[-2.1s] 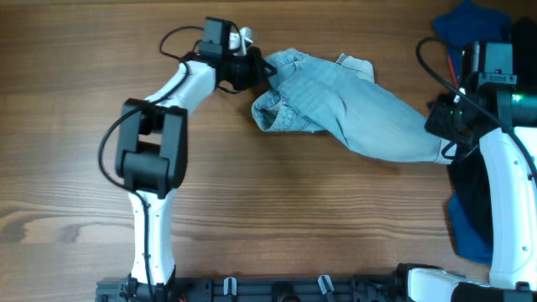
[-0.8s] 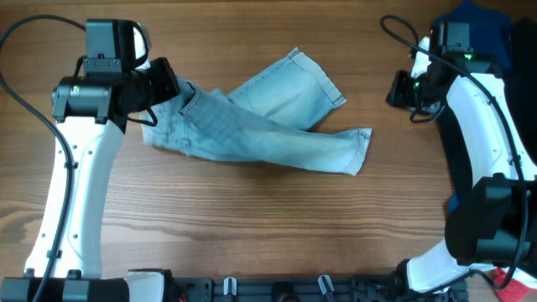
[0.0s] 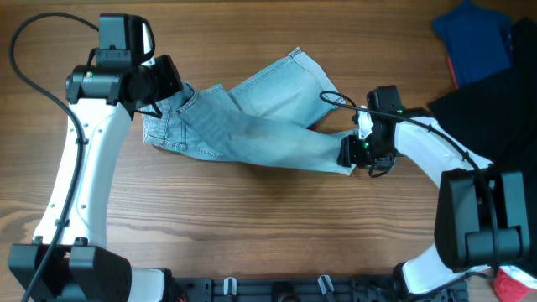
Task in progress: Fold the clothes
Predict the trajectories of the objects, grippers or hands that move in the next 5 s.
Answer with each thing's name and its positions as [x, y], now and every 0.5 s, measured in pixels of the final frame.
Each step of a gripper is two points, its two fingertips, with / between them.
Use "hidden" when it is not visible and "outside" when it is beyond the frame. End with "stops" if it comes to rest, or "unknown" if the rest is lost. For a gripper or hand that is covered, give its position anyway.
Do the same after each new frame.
light blue denim shorts: [253, 119] [253, 117] [253, 116] [252, 115] [252, 116] [255, 119] [252, 117] [250, 116] [248, 116] [249, 112] [222, 108]
robot's left gripper: [170, 80]/[170, 80] [170, 81]/[170, 81] [170, 86]/[170, 86] [170, 86]/[170, 85] [170, 85]/[170, 85] [169, 85]/[169, 85] [169, 85]/[169, 85] [169, 85]/[169, 85] [169, 83]/[169, 83] [168, 82]/[169, 82] [115, 17]/[116, 17]
robot's right gripper: [339, 163]/[360, 164] [348, 179]/[352, 180] [350, 150]/[371, 153] [337, 143]/[356, 144] [341, 151]/[341, 151] [367, 130]/[381, 132] [339, 155]/[356, 146] [340, 159]/[359, 147] [331, 171]/[349, 157] [341, 164]/[342, 164] [403, 67]/[405, 66]

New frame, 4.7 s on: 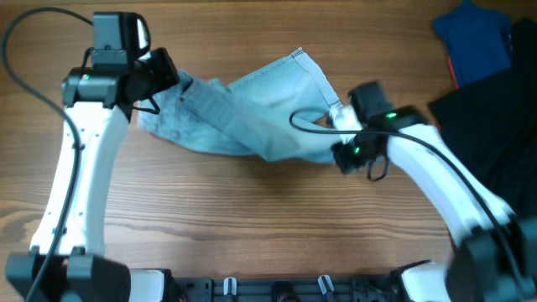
light blue denim shorts: [250, 111] [208, 107] [207, 80] [230, 68] [246, 86] [261, 104] [252, 132] [256, 120] [248, 119] stops
robot's left gripper: [164, 69]/[165, 69] [73, 15]/[73, 15] [92, 6]/[92, 6] outside [167, 77]/[168, 76] [169, 141]/[169, 141] [167, 195]/[167, 195] [144, 152]/[144, 151] [151, 128]/[152, 128] [148, 141]/[148, 140] [151, 159]/[151, 159]
robot's right gripper: [340, 160]/[341, 160] [436, 67]/[438, 66] [431, 32]/[433, 32] outside [395, 99]/[397, 99] [385, 142]/[387, 142] [393, 167]/[394, 167] [382, 77]/[383, 77] [353, 60]/[354, 60] [339, 52]/[340, 52] [330, 50]/[331, 50]

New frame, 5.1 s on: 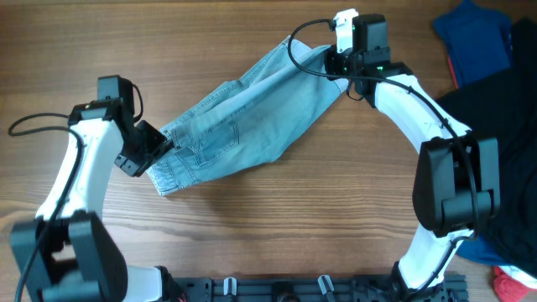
light blue denim shorts: [248, 119] [246, 119] [244, 119] [242, 119] [243, 119] [238, 118] [212, 115] [202, 114] [204, 116] [210, 117] [227, 117]
robot's left gripper: [155, 160]/[155, 160] [162, 180]/[162, 180] [144, 166]/[145, 165] [108, 154]/[132, 119] [132, 181]/[157, 147] [151, 184]/[172, 156] [125, 168]/[128, 160] [124, 172]/[127, 164] [128, 172]/[130, 168] [130, 166]/[138, 155] [135, 167]/[146, 156]
robot's right gripper: [332, 50]/[333, 50] [330, 52]/[331, 52] [326, 52]/[332, 50] [329, 51]/[367, 42] [332, 86]/[368, 78] [337, 121]/[374, 116] [325, 116]/[360, 116] [292, 88]/[317, 86] [272, 74]/[288, 70] [324, 100]/[325, 100] [354, 114]/[355, 114]

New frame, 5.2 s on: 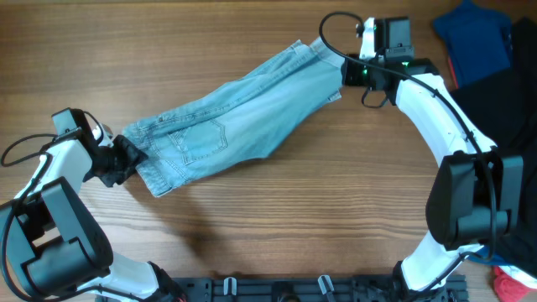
light blue denim shorts: [234, 117] [233, 123] [232, 128] [232, 135] [261, 134] [283, 134] stops
robot's left gripper: [136, 168]/[146, 157] [132, 171]/[143, 159] [130, 171]/[142, 159] [114, 151]/[129, 135] [133, 148]/[145, 134] [206, 130]/[220, 123] [291, 122]/[302, 126] [306, 119]/[312, 122] [260, 70]/[274, 73] [179, 110]/[215, 106] [174, 142]/[202, 128]
robot's right gripper: [345, 67]/[352, 68] [326, 70]/[358, 65] [297, 89]/[317, 80] [329, 125]/[330, 125] [343, 130]/[344, 130] [379, 116]/[380, 116] [379, 118]/[380, 118] [379, 120]/[380, 120] stops

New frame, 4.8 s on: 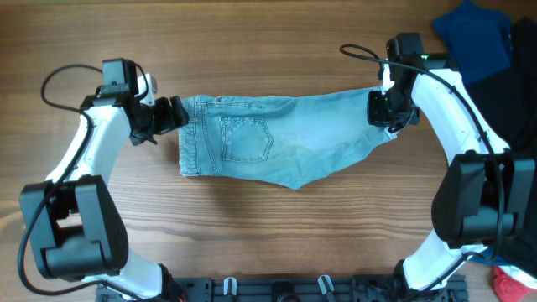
light blue denim shorts: [282, 137] [283, 138] [288, 139] [252, 133] [234, 131] [223, 120] [233, 124] [241, 124] [252, 124] [261, 125] [259, 130]
robot's left gripper: [156, 129]/[189, 116] [195, 139]/[211, 127] [202, 139]/[202, 139] [158, 139]/[158, 138] [148, 131]/[149, 131] [153, 95]/[154, 94] [182, 99]/[183, 98] [183, 100]/[183, 99] [212, 97]/[213, 96] [249, 101]/[250, 100] [257, 111]/[285, 103]
robot's right gripper: [379, 123]/[380, 123] [380, 124]/[380, 124] [384, 117]/[401, 119] [335, 102]/[336, 102] [253, 143]/[253, 143] [210, 166]/[210, 166] [219, 167]/[219, 166] [320, 110]/[320, 110] [321, 130]/[321, 130] [314, 132]/[315, 132] [305, 135]/[305, 135]

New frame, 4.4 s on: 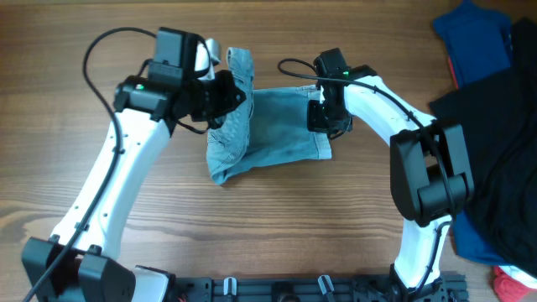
light blue denim shorts: [262, 124] [260, 129] [257, 133] [255, 138] [251, 140] [250, 140] [250, 139] [249, 138] [251, 103] stops
robot's left gripper: [243, 97]/[244, 97] [264, 109]/[272, 107] [233, 97]/[268, 85] [211, 105]/[250, 94] [210, 106]/[249, 96] [210, 107]/[248, 97] [210, 109]/[248, 99] [210, 109]/[248, 99] [210, 109]/[248, 99] [207, 109]/[247, 99] [211, 115]/[250, 105]
robot's right gripper: [318, 131]/[318, 131] [305, 135]/[306, 135] [306, 139]/[306, 139] [295, 123]/[316, 122] [288, 137]/[308, 134] [287, 135]/[308, 132] [289, 133]/[311, 132] [289, 137]/[290, 136] [268, 92]/[270, 92] [284, 107]/[295, 107] [290, 55]/[302, 54]

